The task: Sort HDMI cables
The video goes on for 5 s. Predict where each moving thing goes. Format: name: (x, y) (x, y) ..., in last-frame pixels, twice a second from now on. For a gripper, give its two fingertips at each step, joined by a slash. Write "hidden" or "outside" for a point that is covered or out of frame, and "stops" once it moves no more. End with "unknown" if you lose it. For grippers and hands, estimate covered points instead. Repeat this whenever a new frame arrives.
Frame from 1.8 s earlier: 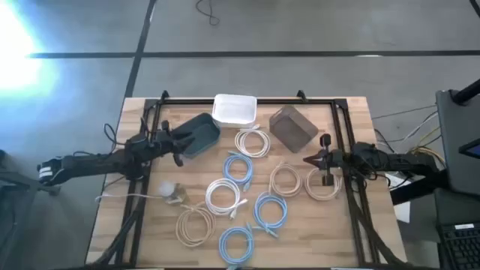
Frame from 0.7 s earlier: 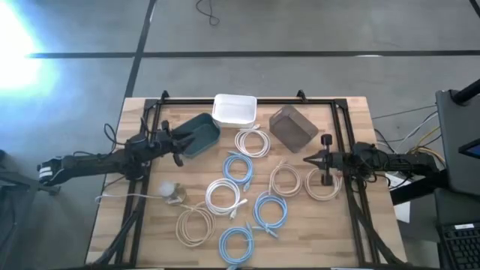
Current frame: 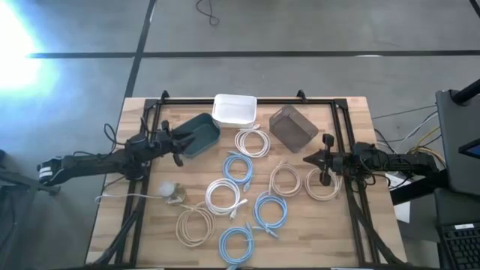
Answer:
robot's left gripper: (193, 133)/(195, 138) (193, 133)/(195, 138) (193, 133)/(195, 138) (193, 133)/(195, 138) (193, 133)/(195, 138) (193, 133)/(195, 138) (191, 128)/(193, 132) (191, 127)/(193, 131) (193, 124)/(195, 130) (196, 122)/(199, 134) (196, 120)/(200, 132)
robot's right gripper: (303, 160)/(303, 160) (303, 160)/(303, 160) (303, 160)/(303, 160) (303, 160)/(303, 160) (303, 160)/(303, 160) (304, 158)/(304, 158) (313, 137)/(313, 137) (309, 133)/(310, 130) (273, 144)/(275, 136) (255, 159)/(257, 151) (256, 159)/(257, 151)

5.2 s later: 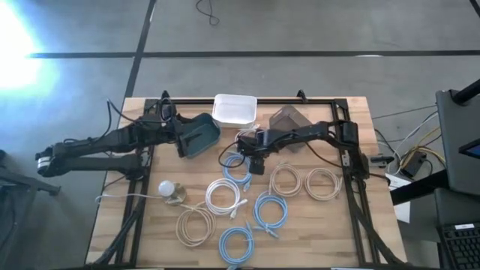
white coiled cable: (252, 142) (255, 140) (251, 132) (246, 118) (240, 104) (237, 102) (236, 107) stops
robot's right gripper: (255, 159)/(256, 152) (255, 154)/(255, 153) (249, 147)/(249, 146) (224, 129)/(225, 128) (228, 112)/(229, 111) (228, 112)/(229, 111) (227, 112)/(231, 108) (216, 132)/(219, 127) (218, 165)/(219, 158) (218, 181)/(218, 174) (221, 186)/(222, 179)

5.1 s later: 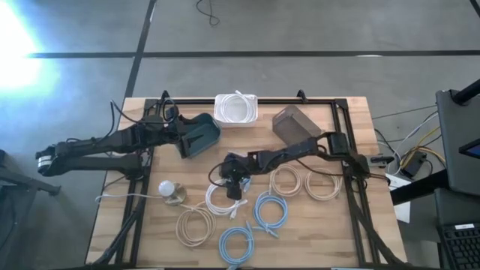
white coiled cable: (223, 197) (223, 198) (225, 185) (227, 169) (229, 148) (234, 105) (237, 102) stops
robot's right gripper: (222, 186)/(222, 180) (223, 188)/(223, 183) (223, 187)/(223, 186) (223, 174)/(223, 173) (237, 130)/(238, 129) (245, 94)/(246, 94) (247, 91)/(248, 90) (245, 94)/(246, 93) (243, 97)/(247, 92) (236, 110)/(240, 104) (233, 144)/(236, 138)

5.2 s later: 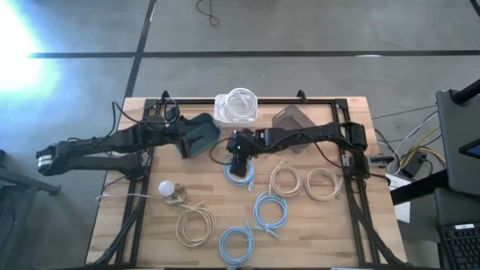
blue coiled cable: (239, 170) (240, 169) (241, 168) (239, 166) (234, 163) (228, 166) (222, 164) stops
robot's left gripper: (200, 123)/(203, 135) (200, 124)/(204, 135) (201, 124)/(204, 136) (206, 137)/(206, 149) (213, 157)/(208, 169) (219, 162)/(213, 173) (222, 161)/(217, 172) (221, 163)/(220, 166) stops
robot's right gripper: (232, 160)/(234, 154) (238, 184)/(239, 178) (241, 183)/(241, 179) (242, 178)/(242, 177) (239, 175)/(239, 175) (233, 179)/(233, 179) (228, 179)/(228, 179) (228, 179)/(228, 178) (228, 179)/(228, 178) (227, 176)/(227, 175) (227, 177)/(226, 172)

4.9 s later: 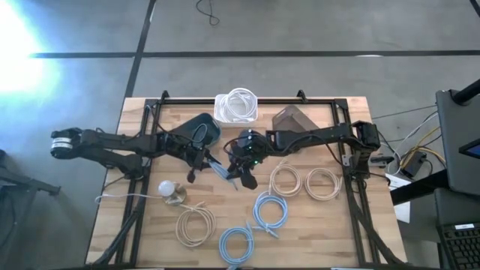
blue coiled cable: (221, 170) (215, 153) (207, 138) (193, 132) (189, 134) (187, 133) (187, 132) (188, 131) (190, 134) stops
robot's left gripper: (221, 165)/(220, 166) (220, 153)/(220, 155) (204, 128)/(205, 130) (190, 125)/(190, 125) (187, 126)/(188, 127) (186, 124)/(187, 125) (179, 112)/(184, 119) (184, 115)/(189, 122) (183, 110)/(188, 117) (187, 110)/(192, 117) (190, 108)/(196, 115)
robot's right gripper: (227, 178)/(226, 174) (236, 167)/(236, 159) (243, 157)/(244, 149) (244, 160)/(246, 152) (244, 161)/(246, 153) (245, 161)/(246, 153) (245, 161)/(246, 153) (248, 174)/(249, 166) (263, 197)/(263, 189) (269, 208)/(273, 202) (280, 212)/(286, 209)

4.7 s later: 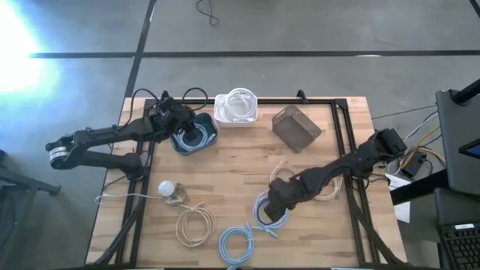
blue coiled cable: (270, 212) (267, 213) (265, 213) (265, 214) (262, 216) (250, 203) (235, 167) (234, 158) (236, 156) (235, 158) (233, 158)
robot's left gripper: (188, 110)/(193, 117) (196, 110)/(201, 117) (199, 110)/(204, 117) (199, 110)/(204, 117) (200, 109)/(205, 116) (207, 116)/(211, 124) (217, 141)/(217, 148) (222, 146)/(222, 152) (223, 140)/(224, 147) stops
robot's right gripper: (274, 212)/(280, 208) (280, 213)/(286, 210) (275, 212)/(281, 209) (278, 213)/(284, 210) (275, 208)/(275, 207) (261, 195)/(261, 195) (246, 154)/(246, 154) (244, 144)/(244, 144) (246, 145)/(246, 145) (242, 145)/(243, 145) (242, 147)/(242, 147)

